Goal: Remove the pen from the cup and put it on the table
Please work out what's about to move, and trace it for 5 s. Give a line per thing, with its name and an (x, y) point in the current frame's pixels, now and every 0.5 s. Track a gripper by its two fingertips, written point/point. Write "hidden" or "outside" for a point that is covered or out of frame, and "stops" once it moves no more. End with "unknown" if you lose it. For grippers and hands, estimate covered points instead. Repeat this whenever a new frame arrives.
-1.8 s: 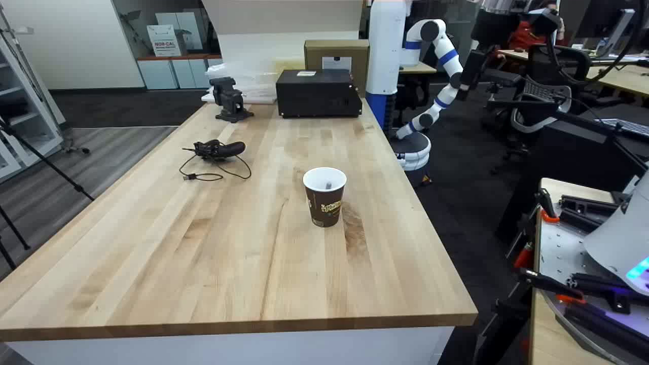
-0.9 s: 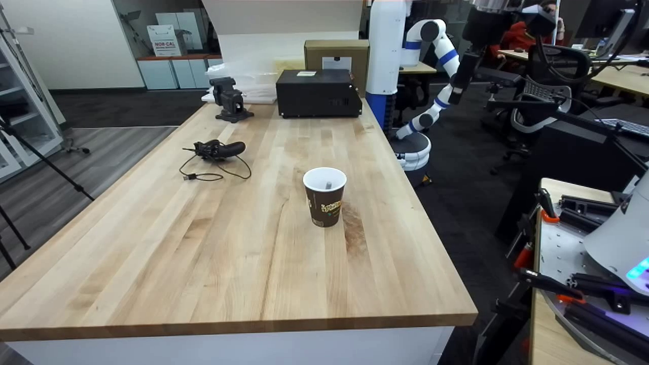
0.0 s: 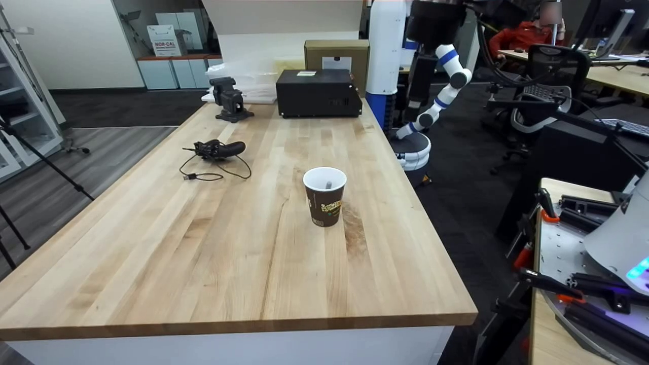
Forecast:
gripper: (410, 102)/(409, 119) (364, 121)/(361, 143) (339, 140)/(338, 166) (333, 156)/(332, 183) (331, 167)/(331, 195) (330, 182)/(330, 199) (325, 181)/(325, 187) (322, 177)/(322, 184) (320, 176)/(320, 181) (321, 175)/(320, 191) (321, 179)/(321, 194)

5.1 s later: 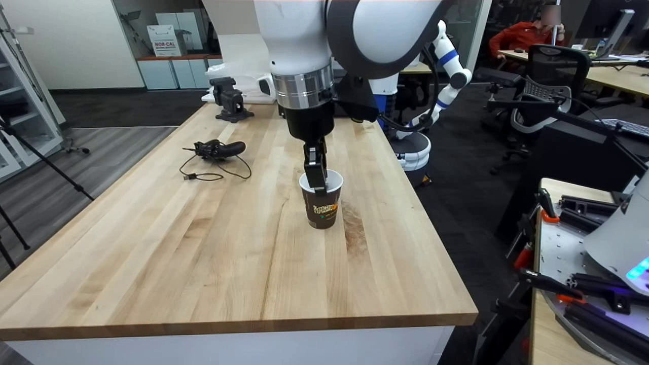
gray marker pen with black cap: hidden hidden hidden hidden hidden (308, 208) (307, 198) (304, 166) (314, 142) (322, 146) (328, 159)
brown paper cup: (320, 199) (320, 199) (320, 199) (321, 199) (322, 200) (303, 219) (296, 218) stops
gripper: (321, 178)/(321, 195) (322, 174)/(322, 197) (325, 185)/(325, 194) (327, 186)/(328, 195) (329, 187)/(330, 197) (327, 189)/(328, 193) (325, 181)/(326, 185) (324, 142)/(324, 145) (338, 121)/(338, 124) (337, 126)/(336, 128) (333, 118)/(331, 120)

